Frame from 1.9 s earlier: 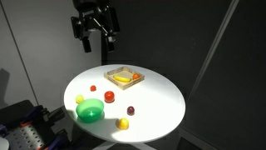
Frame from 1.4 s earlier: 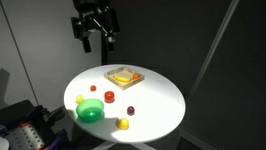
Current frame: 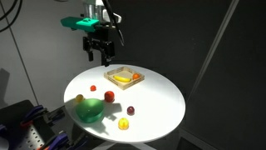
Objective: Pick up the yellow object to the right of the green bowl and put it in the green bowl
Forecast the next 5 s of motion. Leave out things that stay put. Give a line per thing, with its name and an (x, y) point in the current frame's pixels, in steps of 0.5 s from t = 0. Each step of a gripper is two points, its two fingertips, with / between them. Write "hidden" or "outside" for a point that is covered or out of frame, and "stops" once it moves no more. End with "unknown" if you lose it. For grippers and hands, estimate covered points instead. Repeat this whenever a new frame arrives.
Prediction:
gripper: (106, 67)/(92, 62) (110, 75)/(99, 70) (114, 87)/(103, 80) (119, 98)/(108, 90) (120, 104)/(110, 95) (120, 104)/(110, 95) (121, 109)/(110, 100) (122, 117)/(112, 107) (127, 122)/(117, 112) (129, 124)/(119, 114) (128, 127)/(119, 117)

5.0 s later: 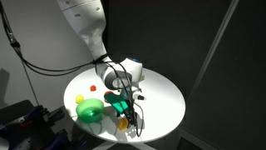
yellow-orange toy fruit: (123, 123) (123, 123) (123, 123) (123, 124) (124, 125) (124, 126) (126, 122) (123, 116) (120, 110) (116, 105) (111, 103)
gripper: (128, 127)/(119, 117) (129, 128)/(119, 118) (129, 127)/(119, 118) (128, 128)/(119, 119) (126, 129)/(120, 122) (126, 131)/(119, 124) (129, 126)/(122, 119) (130, 118)/(123, 112) (125, 112)/(118, 107) (118, 108)/(110, 102) (112, 103)/(104, 99)

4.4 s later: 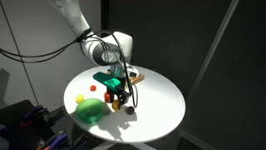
yellow-orange toy fruit: (117, 105) (112, 103) (107, 101) (102, 100) (97, 100) (94, 101) (92, 103) (91, 107) (90, 110) (91, 111) (91, 112)
gripper: (120, 109)/(112, 103) (113, 104)/(105, 99) (109, 101)/(101, 97) (106, 103)/(97, 99) (101, 103)/(92, 100) (98, 103)/(89, 100) (95, 106)/(86, 102) (94, 109)/(85, 106) (95, 111)/(84, 107) (96, 111)/(83, 106) (96, 112)/(84, 106)

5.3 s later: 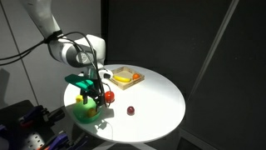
gripper: (97, 111)/(86, 104) (101, 105)/(90, 98) (101, 97)/(91, 89) (102, 89)/(90, 82) (99, 85)/(87, 78) (98, 82)/(86, 76) (96, 81)/(85, 75) (92, 80)/(80, 74) (87, 79)/(76, 73) stops

